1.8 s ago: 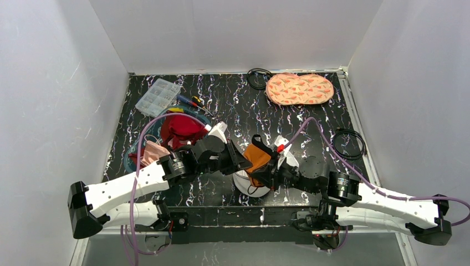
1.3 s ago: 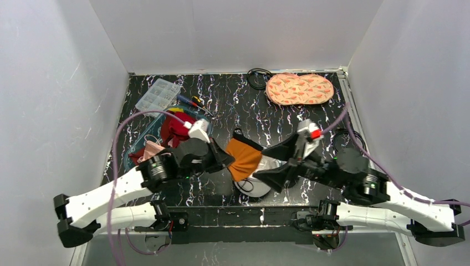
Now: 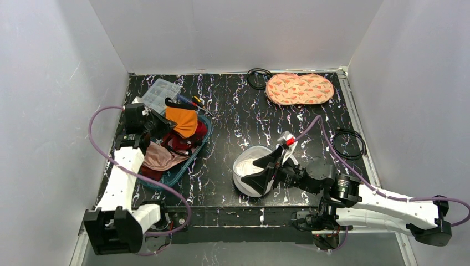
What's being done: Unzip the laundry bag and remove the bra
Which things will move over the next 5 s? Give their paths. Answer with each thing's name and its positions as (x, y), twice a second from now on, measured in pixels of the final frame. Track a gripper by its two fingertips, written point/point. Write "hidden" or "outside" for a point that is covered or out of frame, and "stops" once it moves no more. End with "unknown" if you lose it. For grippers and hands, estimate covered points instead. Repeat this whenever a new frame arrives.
orange bra with black straps: (181, 120) (178, 132) (175, 141) stops
white bra: (251, 168) (251, 168) (251, 168) (251, 168) (251, 168) (251, 168) (252, 170) (254, 175) (253, 176) (252, 176) (249, 179)
robot's left gripper: (176, 124)/(176, 123) (172, 140)/(172, 139) (162, 152)/(169, 142) (168, 131)/(169, 130) (175, 145)/(176, 144) (176, 136)/(183, 129) (220, 167)/(233, 165) (231, 168)/(244, 168) (235, 170)/(244, 170) (237, 175)/(238, 175) (230, 178)/(231, 178)
robot's right gripper: (242, 177)/(252, 163) (244, 178)/(254, 164) (244, 177)/(255, 163) (242, 178)/(253, 164) (248, 173)/(261, 163) (254, 168)/(269, 159) (254, 178)/(264, 172) (254, 188)/(263, 182) (250, 192)/(259, 184) (250, 179)/(266, 172) (242, 183)/(258, 173)

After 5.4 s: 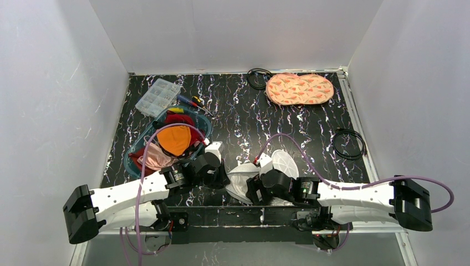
white bra: (247, 182) (246, 181) hidden hidden (247, 184) (247, 184) hidden hidden hidden (241, 173) (244, 162)
robot's left gripper: (229, 181)/(230, 181) (227, 182)/(228, 183) (223, 184)/(224, 184) (220, 187)/(221, 187) (219, 187)/(220, 187) (221, 187)/(222, 187) (222, 187)/(223, 188) (222, 187)/(223, 187) (223, 182)/(224, 182) (228, 172)/(229, 172) (227, 169)/(228, 169)
robot's right gripper: (246, 194)/(260, 184) (245, 181)/(257, 174) (231, 183)/(247, 175) (235, 179)/(243, 175) (245, 177)/(246, 177) (240, 182)/(249, 178) (231, 186)/(247, 177) (245, 183)/(249, 181) (245, 176)/(245, 176) (241, 182)/(241, 182) (240, 169)/(240, 169)

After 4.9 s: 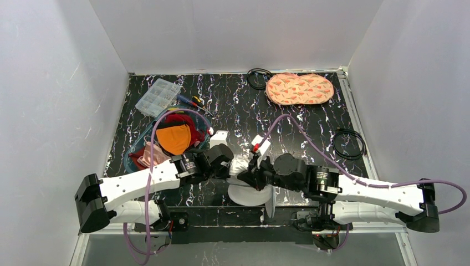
white bra: (240, 168) (256, 145) (254, 134) (252, 129) (258, 133) (258, 134) (261, 136) (259, 136) (255, 136) (249, 134) (208, 135)
round white mesh laundry bag: (251, 187) (255, 174) (250, 170) stops
robot's left gripper: (228, 170)/(229, 170) (228, 162)/(229, 162) (233, 156)/(234, 155) (228, 155)/(229, 155) (222, 159)/(226, 159) (215, 149)/(232, 144) (243, 144)/(259, 135) (250, 138)/(263, 129) (261, 138)/(263, 137) (257, 134)/(258, 133) (200, 124)/(202, 123)
robot's right gripper: (238, 175)/(238, 175) (253, 151)/(254, 150) (249, 141)/(249, 141) (246, 132)/(246, 132) (250, 133)/(250, 133) (254, 138)/(254, 138) (260, 142)/(260, 142) (256, 145)/(256, 145) (255, 146)/(255, 146) (245, 157)/(253, 129) (246, 131)/(261, 113)

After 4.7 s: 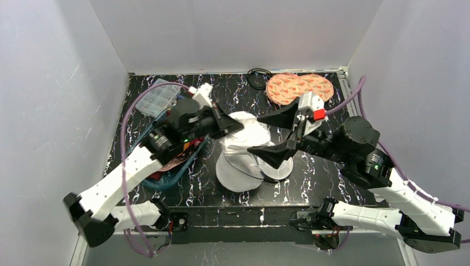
white bra: (246, 133) (183, 137) (170, 132) (165, 136) (168, 146) (167, 147) (167, 149) (168, 147) (171, 133) (178, 129) (174, 137)
robot's left gripper: (243, 126)/(244, 126) (177, 127)/(178, 127) (157, 123)/(159, 122) (154, 134)/(155, 133) (155, 146)/(156, 145) (155, 147)/(155, 146) (151, 154)/(157, 146) (154, 152)/(155, 151) (158, 127)/(159, 126) (167, 123)/(167, 123) (156, 143)/(159, 139)
robot's right gripper: (248, 146)/(256, 119) (241, 144)/(257, 131) (248, 162)/(262, 152) (243, 171)/(254, 159) (246, 173)/(256, 161) (246, 173)/(257, 162) stops

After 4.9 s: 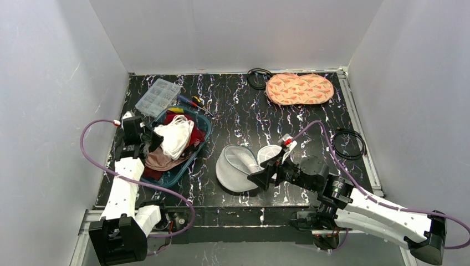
white bra: (174, 137) (174, 139) (176, 141) (173, 143) (168, 146) (167, 147) stops
robot's left gripper: (160, 139)/(162, 137) (144, 144)/(154, 133) (178, 127)/(180, 125) (174, 145)/(176, 142) (164, 145)/(168, 138) (160, 152)/(164, 145) (178, 139)/(188, 132) (214, 146)/(228, 148) (219, 147)/(229, 150) (216, 152)/(216, 152) (217, 152)/(218, 152)
robot's right gripper: (248, 176)/(260, 164) (248, 176)/(259, 165) (243, 179)/(254, 167) (247, 182)/(257, 171) (253, 177)/(266, 168) (259, 168)/(273, 164) (268, 164)/(285, 161) (270, 168)/(290, 167) (272, 172)/(291, 172) (272, 171)/(291, 173) (274, 165)/(292, 171)

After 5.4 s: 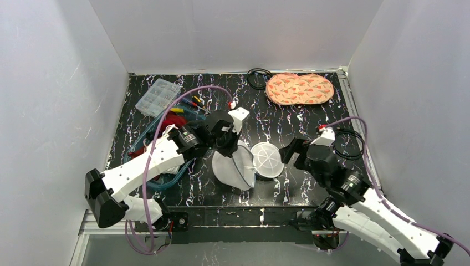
round white mesh laundry bag: (246, 165) (251, 168) (253, 169) (253, 169) (253, 169) (254, 168) (254, 165) (253, 165) (253, 160) (260, 143) (270, 141)
robot's left gripper: (236, 148)/(237, 149) (234, 151)/(235, 152) (230, 152)/(231, 153) (230, 152)/(231, 153) (230, 152)/(231, 153) (228, 149)/(232, 151) (221, 155)/(232, 157) (223, 158)/(233, 159) (226, 155)/(228, 155) (238, 139)/(239, 139) (249, 145)/(250, 145)
robot's right gripper: (280, 150)/(299, 154) (283, 157)/(303, 160) (291, 160)/(303, 164) (290, 159)/(301, 164) (291, 162)/(297, 164) (296, 160)/(296, 160) (294, 151)/(294, 151) (290, 147)/(290, 147) (285, 140)/(285, 140) (294, 111)/(294, 111) (296, 114)/(296, 114)

